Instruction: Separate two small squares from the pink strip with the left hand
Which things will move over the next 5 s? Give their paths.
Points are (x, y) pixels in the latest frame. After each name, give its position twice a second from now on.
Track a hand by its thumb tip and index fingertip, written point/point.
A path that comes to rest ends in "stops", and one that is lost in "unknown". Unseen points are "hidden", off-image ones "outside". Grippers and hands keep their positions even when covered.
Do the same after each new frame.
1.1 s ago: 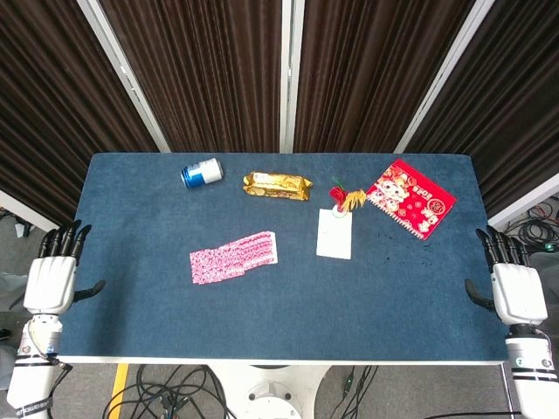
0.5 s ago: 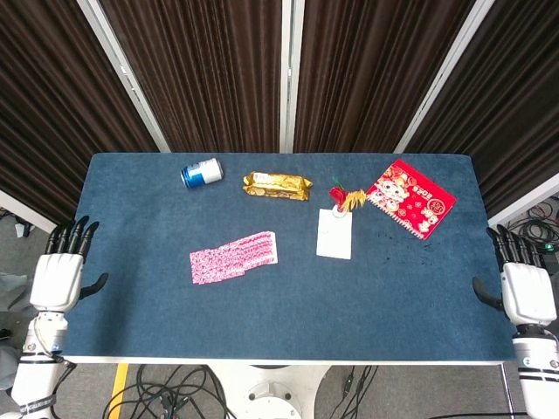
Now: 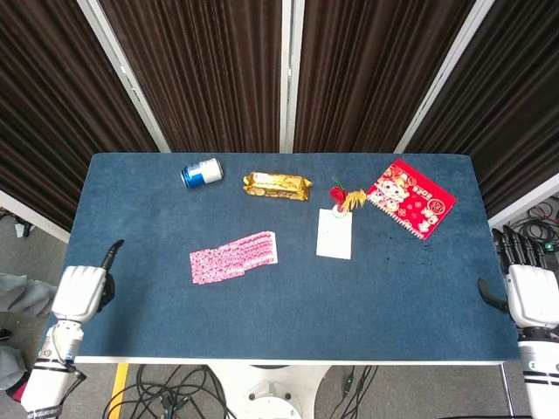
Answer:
pink patterned card: (202, 267) (202, 267) (202, 267) (202, 267) (197, 262) (184, 255) (168, 249) (159, 247) stops
left robot hand: (110, 276)/(122, 241) (152, 295)/(170, 266) (180, 295)/(199, 272) (189, 289)/(208, 266) (186, 285)/(204, 263) (174, 279)/(191, 256) (161, 271)/(176, 249) (143, 264)/(154, 240) (169, 274)/(187, 249) (192, 281)/(209, 259) (186, 282)/(203, 259)
right robot hand: (480, 280)/(493, 230) (485, 279)/(499, 229) (486, 278)/(500, 228) (490, 278)/(505, 228) (491, 278)/(506, 229) (490, 278)/(505, 229) (488, 278)/(501, 229) (485, 278)/(498, 229) (483, 278)/(496, 229) (485, 279)/(498, 230) (488, 280)/(501, 230)

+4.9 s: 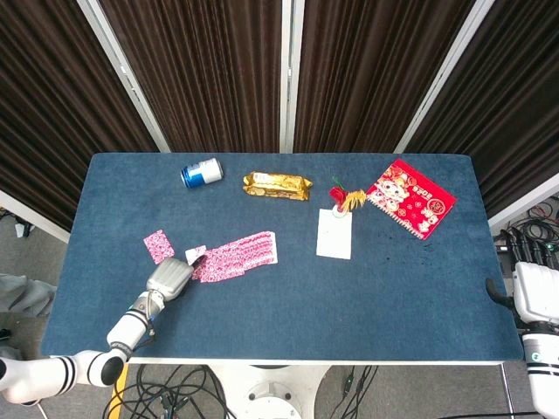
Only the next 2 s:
pink patterned card: (199, 263) (190, 274) (168, 287) (161, 292) (160, 292)
left robot hand: (188, 279)/(205, 257) (178, 291)/(195, 269) (156, 304)/(173, 280) (149, 300)/(166, 274) (130, 271)/(133, 235)

